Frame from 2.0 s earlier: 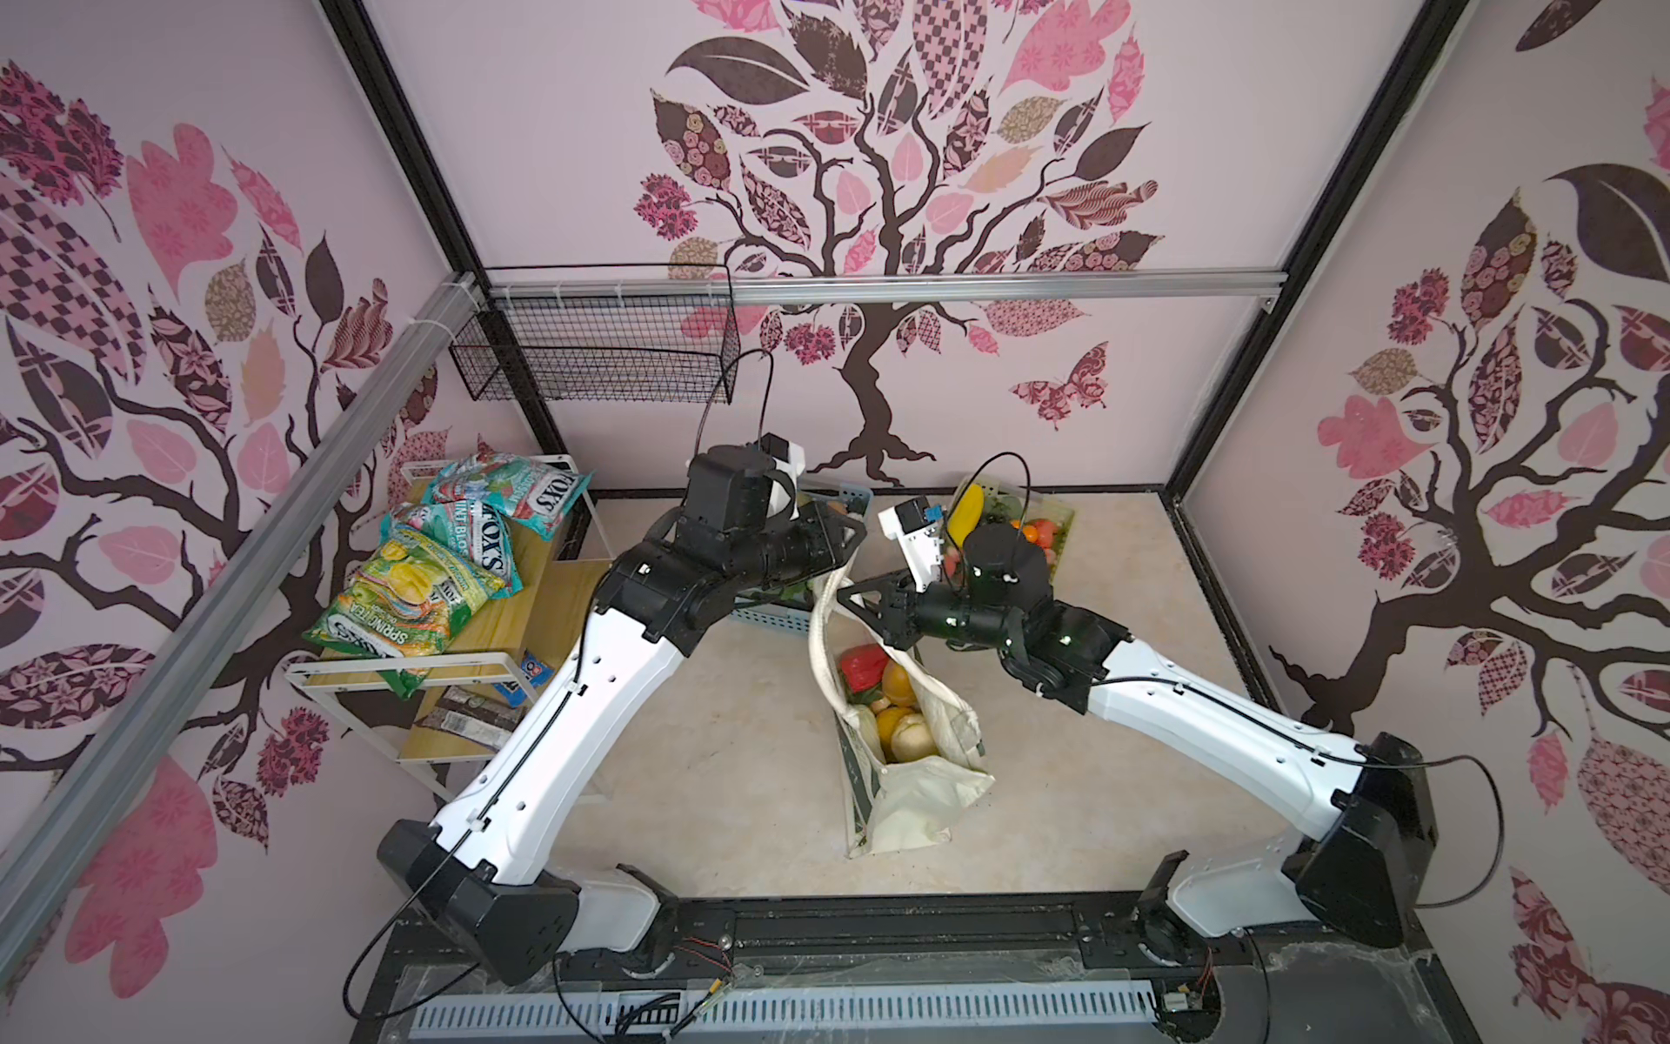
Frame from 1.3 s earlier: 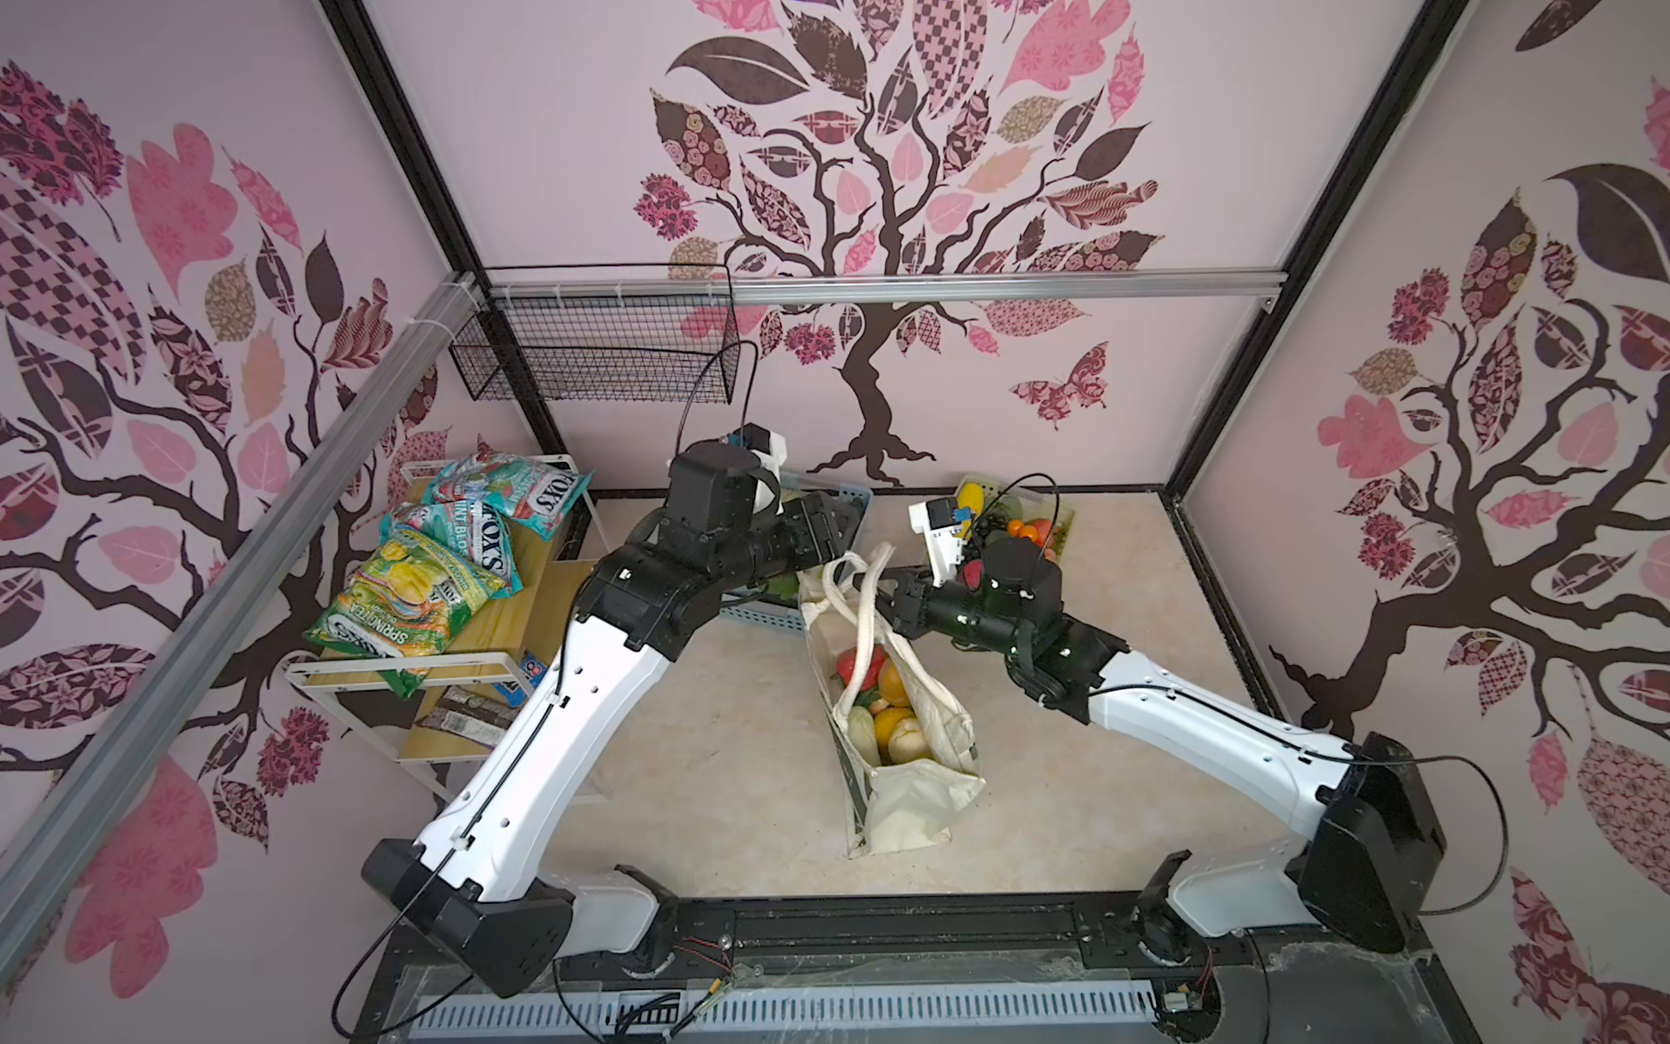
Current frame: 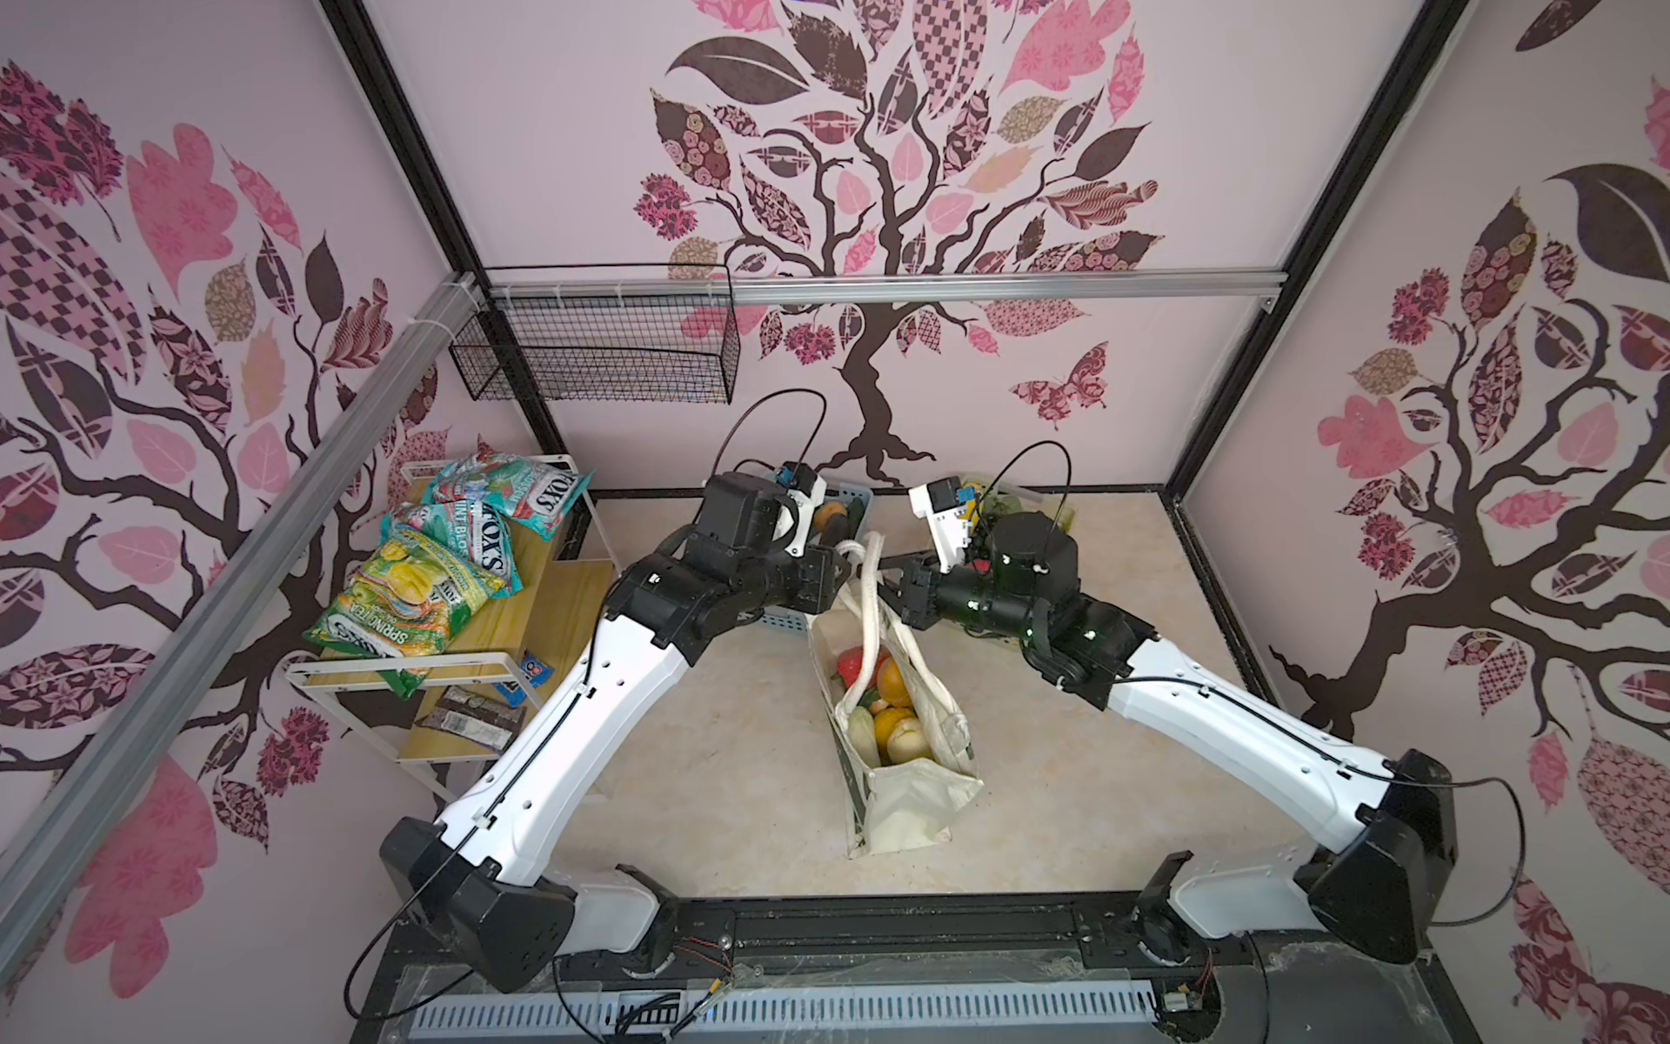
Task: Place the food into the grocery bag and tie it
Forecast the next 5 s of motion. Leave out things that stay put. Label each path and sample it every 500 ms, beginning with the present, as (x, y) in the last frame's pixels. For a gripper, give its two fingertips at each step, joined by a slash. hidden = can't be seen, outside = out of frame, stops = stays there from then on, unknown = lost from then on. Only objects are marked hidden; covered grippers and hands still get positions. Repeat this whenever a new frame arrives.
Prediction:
cream cloth grocery bag: (892, 718) (892, 718) (891, 718) (890, 718) (887, 719) (884, 720) (874, 723) (857, 729) stops
robot's left gripper: (818, 562)/(848, 569) (830, 557)/(855, 564) (848, 561)/(856, 564) (845, 558)/(850, 560) (846, 554)/(850, 556) (855, 560)/(859, 562) (874, 560)/(878, 563) (892, 557)/(897, 559) (897, 554)/(901, 556) (881, 543)/(901, 550) (842, 556)/(884, 571)
robot's right gripper: (857, 571)/(861, 569) (856, 575)/(861, 573) (856, 578)/(861, 576) (873, 581)/(889, 572) (926, 597)/(950, 584) (888, 653)/(898, 630) (878, 669)/(880, 634) (867, 696)/(862, 654) (863, 704)/(853, 654) (851, 695)/(842, 639) (843, 672)/(845, 620)

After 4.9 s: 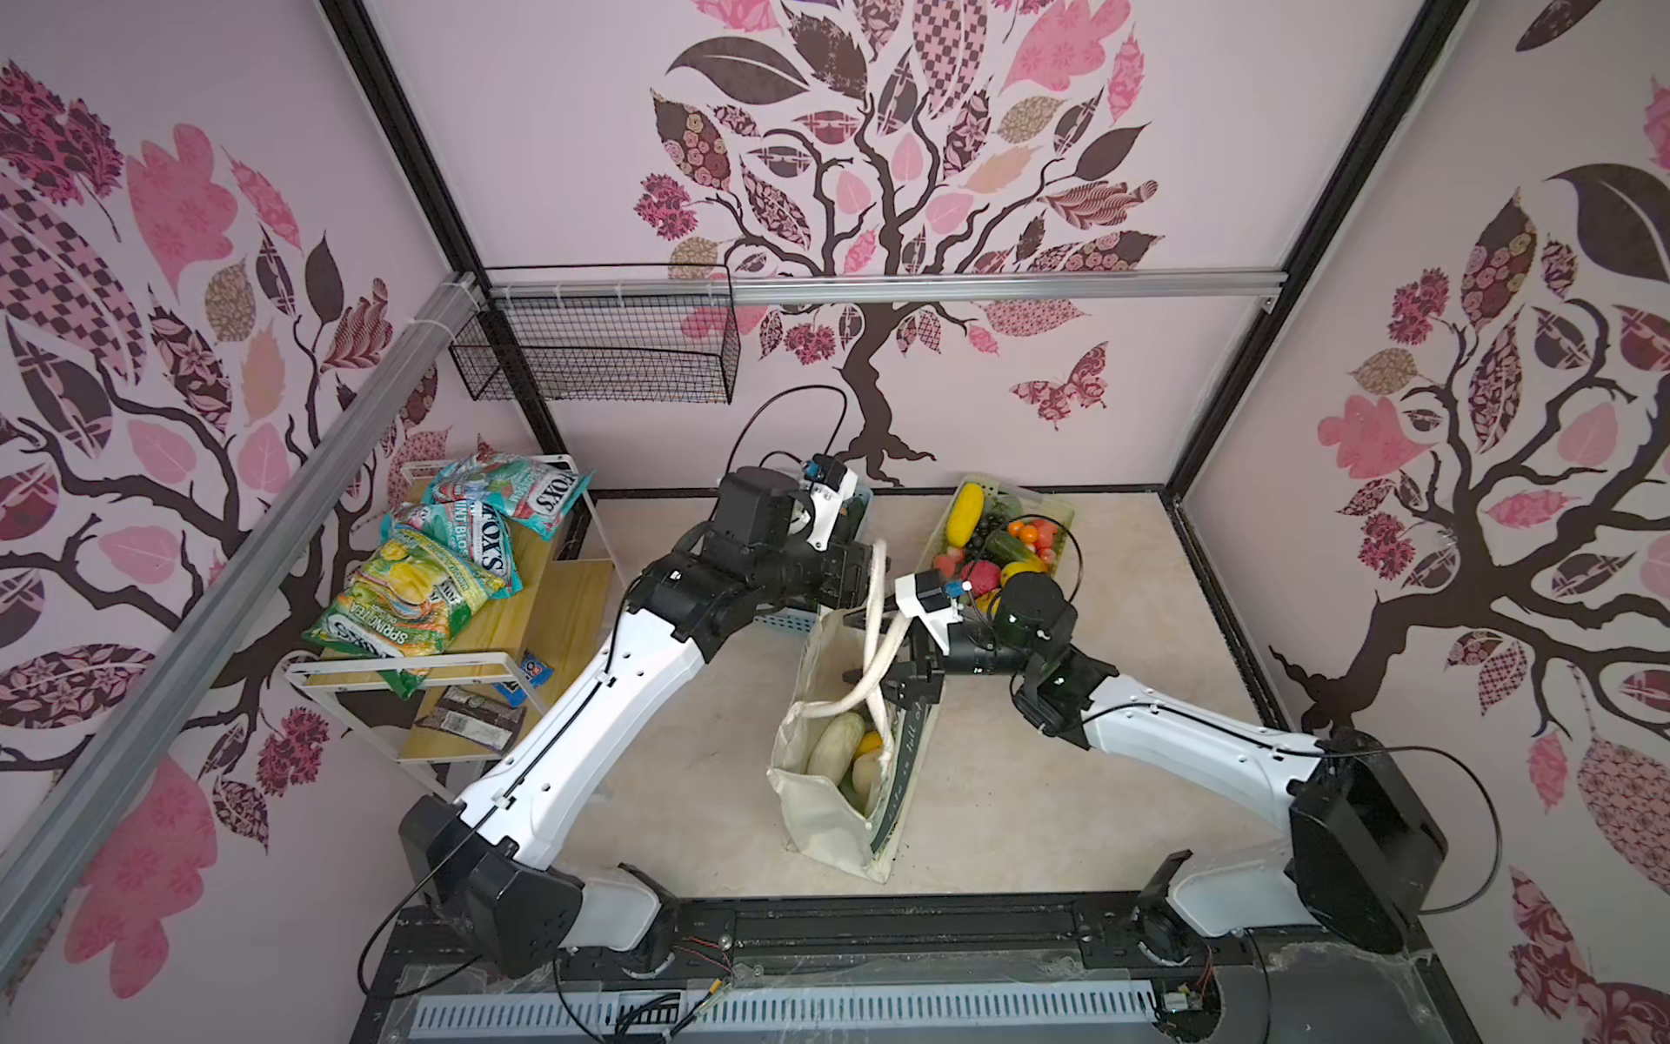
robot's left gripper: (848, 549)/(887, 563) (814, 567)/(868, 586) (795, 578)/(835, 598) (841, 656)/(872, 693) (851, 672)/(876, 705) (871, 682)/(873, 685) (859, 651)/(862, 654) (867, 641)/(870, 643) (874, 635)/(880, 641) (860, 626)/(876, 641) (852, 624)/(860, 632)

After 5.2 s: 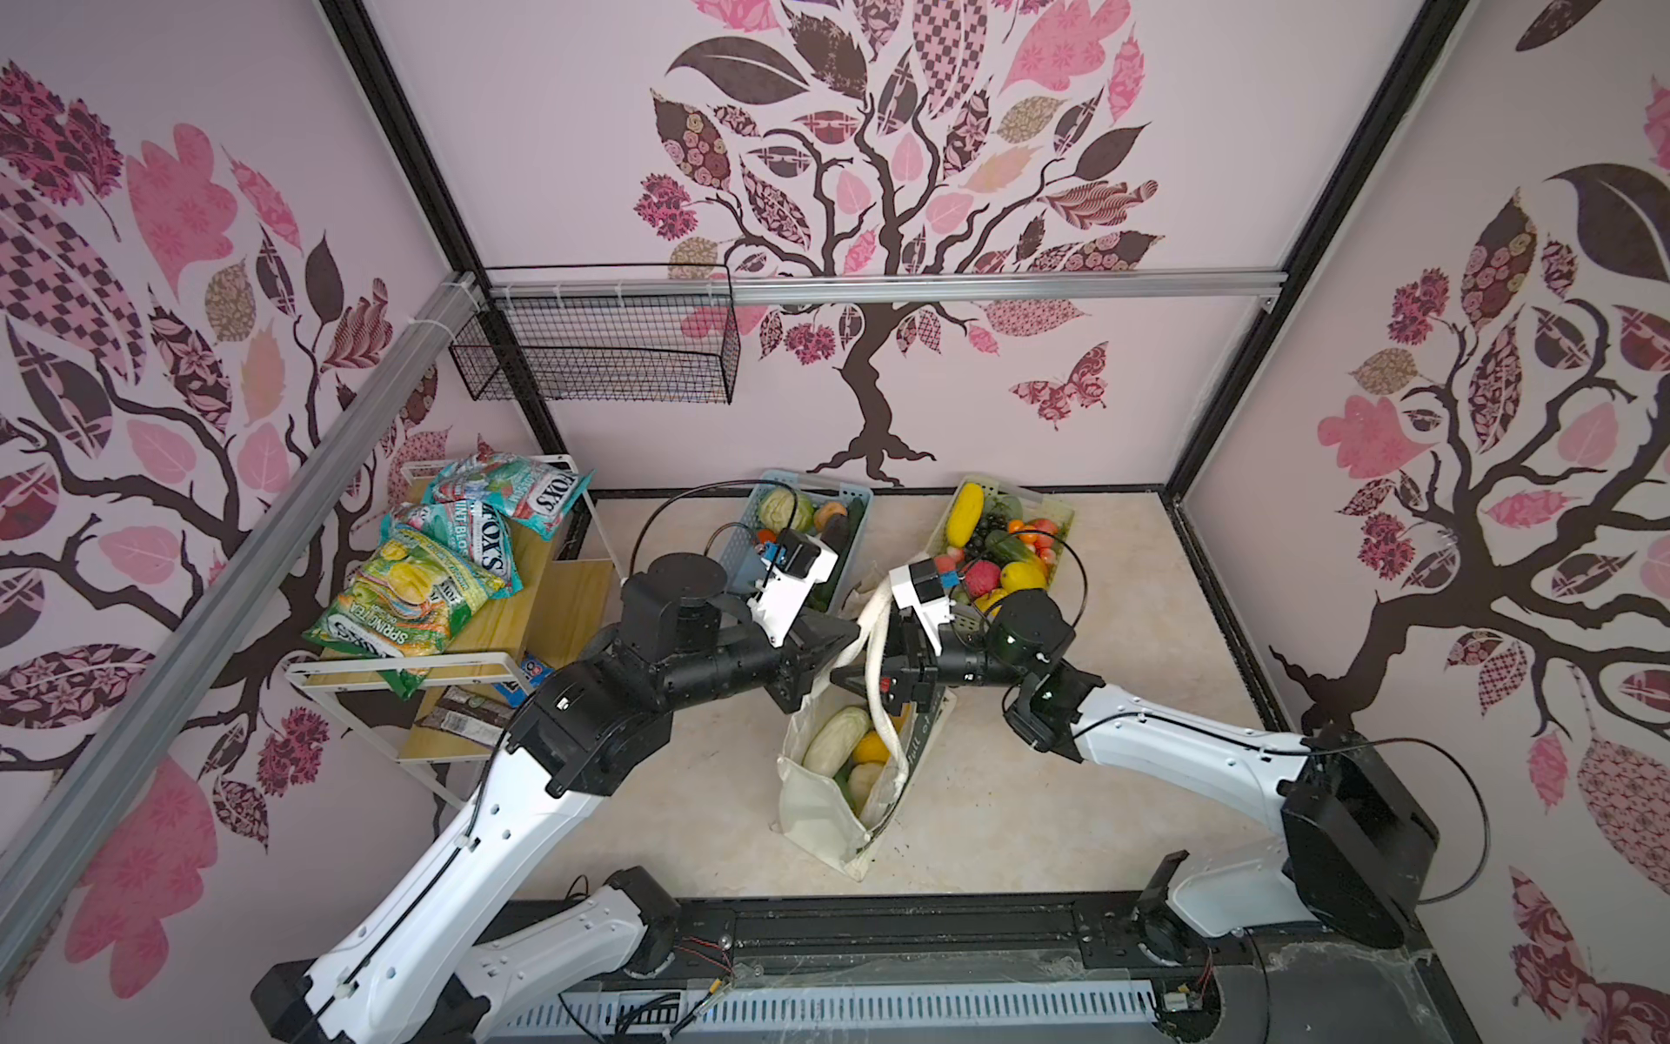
robot's left gripper: (857, 630)/(859, 631) (825, 600)/(851, 619) (822, 583)/(842, 593) (804, 575)/(838, 593) (773, 566)/(786, 570) (809, 608)/(814, 610) (790, 597)/(808, 604) (828, 588)/(860, 595) (866, 583)/(887, 601) (881, 569)/(906, 592) (890, 569)/(915, 593)
robot's right gripper: (830, 677)/(829, 636) (825, 669)/(824, 649) (824, 674)/(824, 643) (817, 663)/(818, 628) (803, 650)/(808, 618) (799, 651)/(803, 622) (801, 650)/(802, 637) (808, 660)/(809, 648) (817, 668)/(817, 655) stops

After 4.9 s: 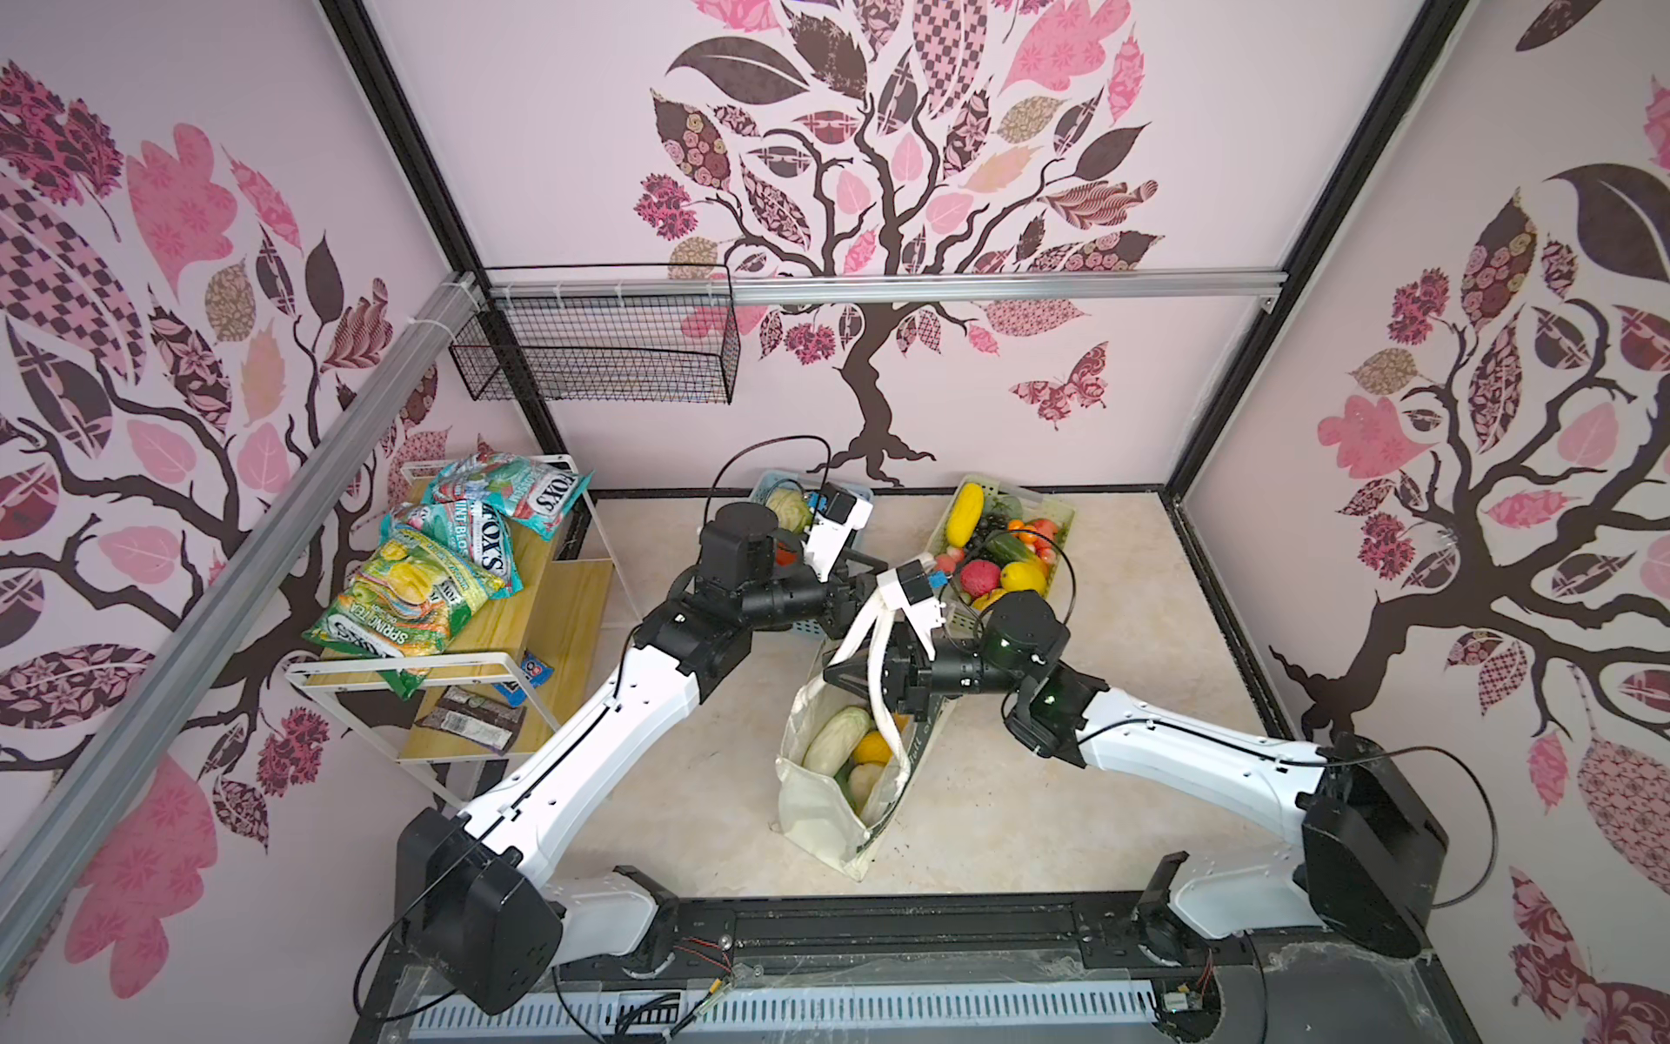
robot's left gripper: (889, 569)/(914, 593) (904, 574)/(921, 592) (884, 599)/(895, 607) (854, 591)/(868, 595) (847, 601)/(856, 604) (852, 637)/(857, 640) (845, 637)/(860, 646) (865, 603)/(893, 620) (892, 589)/(918, 615) (899, 582)/(923, 607) (904, 565)/(930, 586)
robot's right gripper: (823, 674)/(823, 662) (837, 664)/(838, 653) (856, 641)/(859, 630) (883, 643)/(894, 623) (871, 647)/(883, 629) (857, 642)/(868, 628) (859, 629)/(875, 614) (884, 665)/(901, 651) (916, 674)/(932, 663) (923, 634)/(932, 630) (954, 601)/(961, 599)

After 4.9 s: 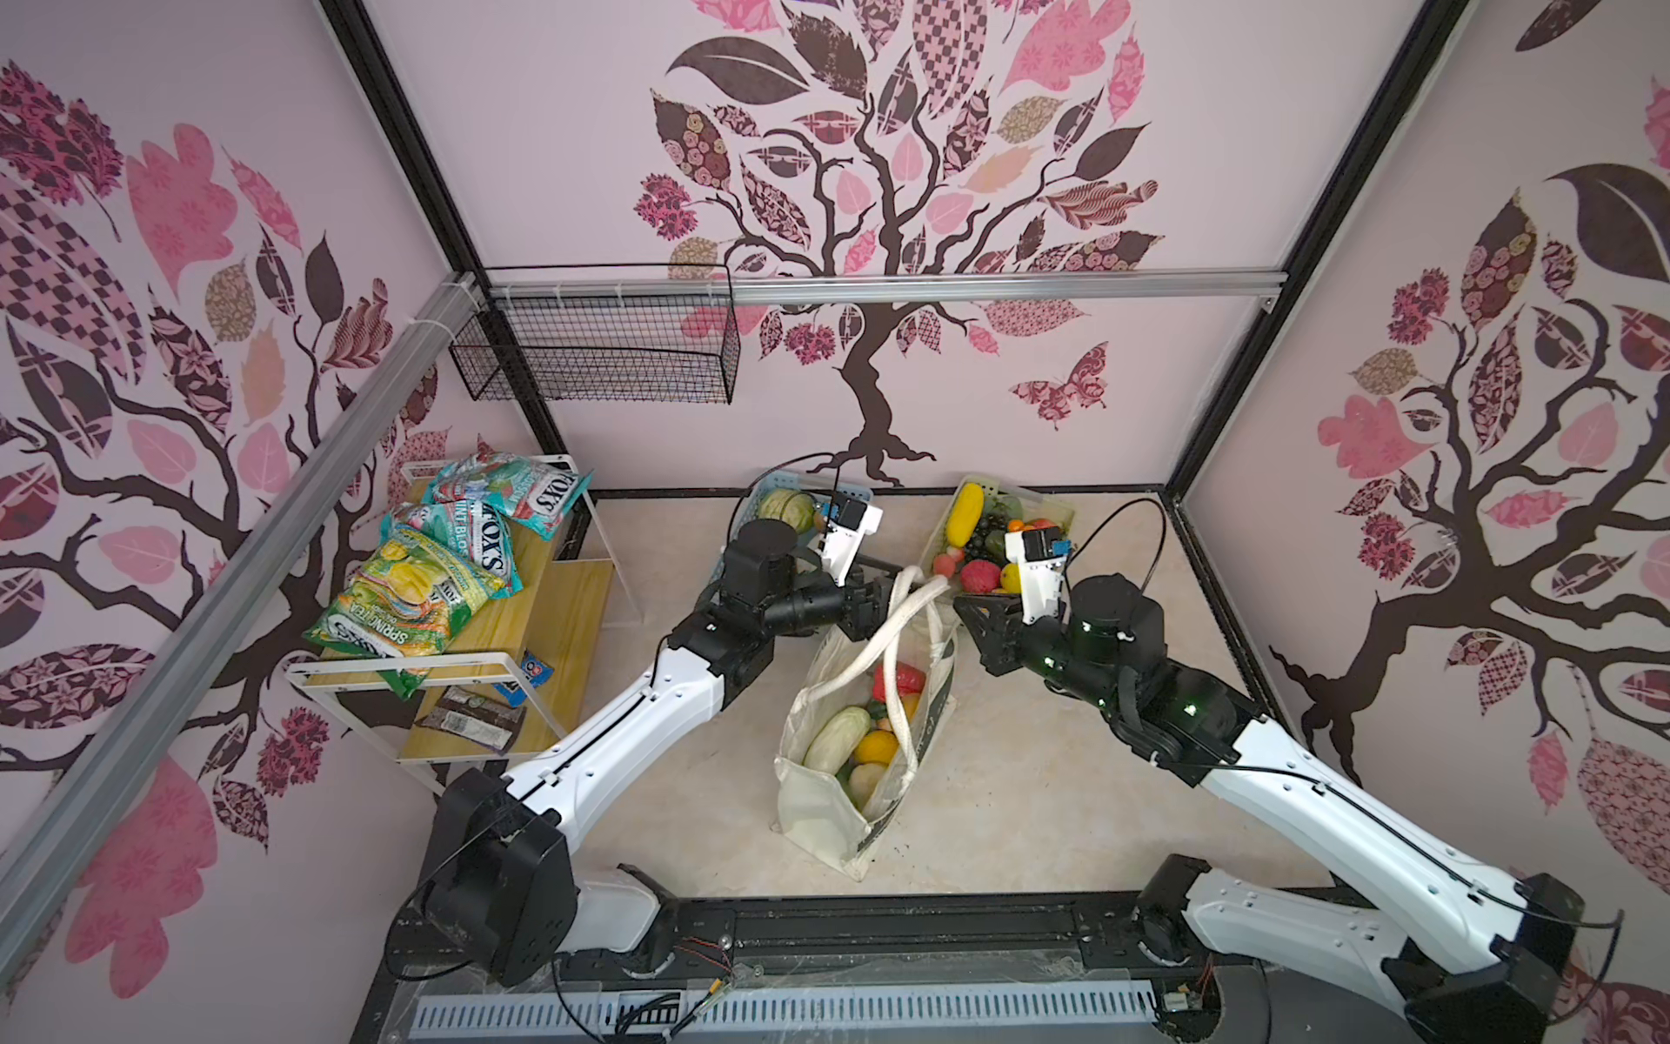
robot's left gripper: (904, 571)/(930, 593) (919, 565)/(944, 585) (912, 563)/(923, 570) (907, 562)/(915, 567) (916, 572)/(921, 576) (922, 579)/(926, 581) (904, 554)/(907, 556) (879, 528)/(885, 530) (861, 538)/(889, 545) (855, 542)/(881, 549) (848, 529)/(870, 531)
robot's right gripper: (953, 602)/(960, 600) (948, 601)/(956, 599) (942, 605)/(951, 602) (899, 667)/(909, 656) (864, 692)/(870, 668) (837, 722)/(835, 676) (833, 692)/(838, 648) (867, 647)/(875, 610) (900, 602)/(912, 580) (886, 571)/(899, 553) (891, 607)/(904, 592)

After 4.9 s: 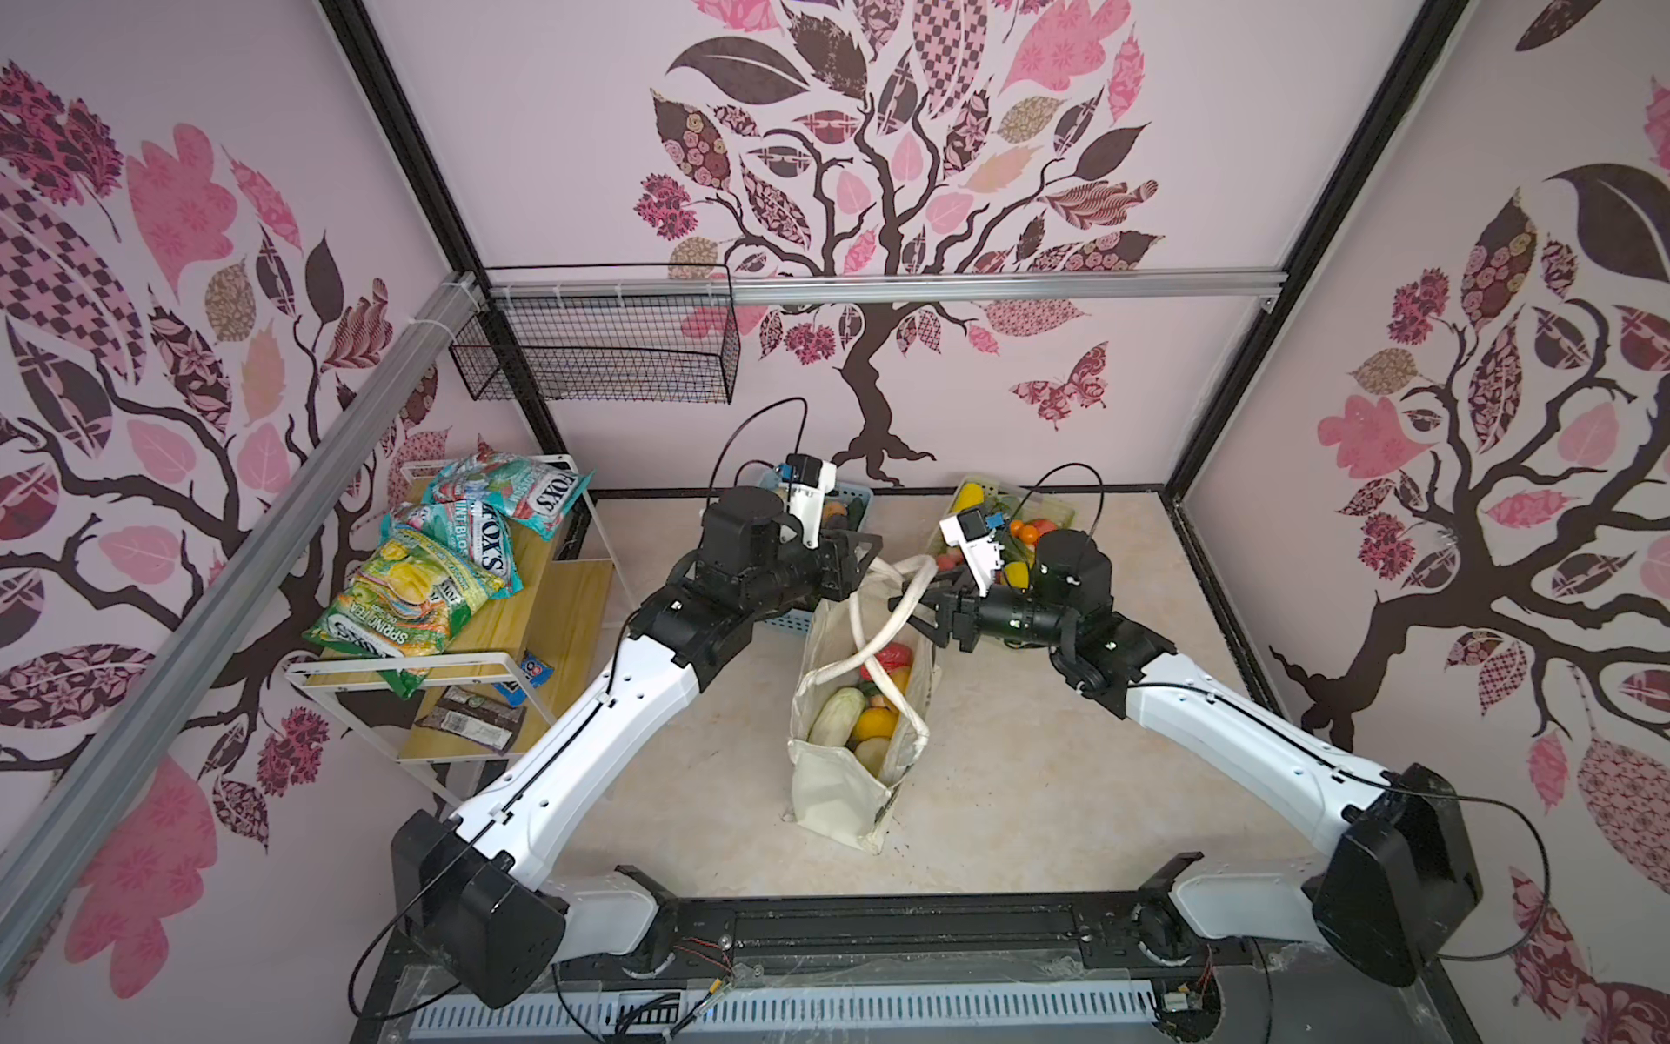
robot's left gripper: (857, 537)/(879, 541) (825, 557)/(860, 553) (852, 572)/(871, 570) (868, 584)/(876, 583) (882, 582)/(890, 582) (873, 576)/(891, 575) (868, 571)/(891, 571) (877, 575)/(895, 574) (831, 554)/(865, 547) (803, 573)/(832, 587) (847, 574)/(869, 603)
robot's right gripper: (890, 603)/(903, 588) (895, 618)/(908, 602) (896, 620)/(910, 603) (898, 621)/(911, 604) (898, 627)/(912, 606) (878, 605)/(890, 584) (870, 591)/(884, 573) (872, 607)/(884, 592) (866, 613)/(874, 599) stops

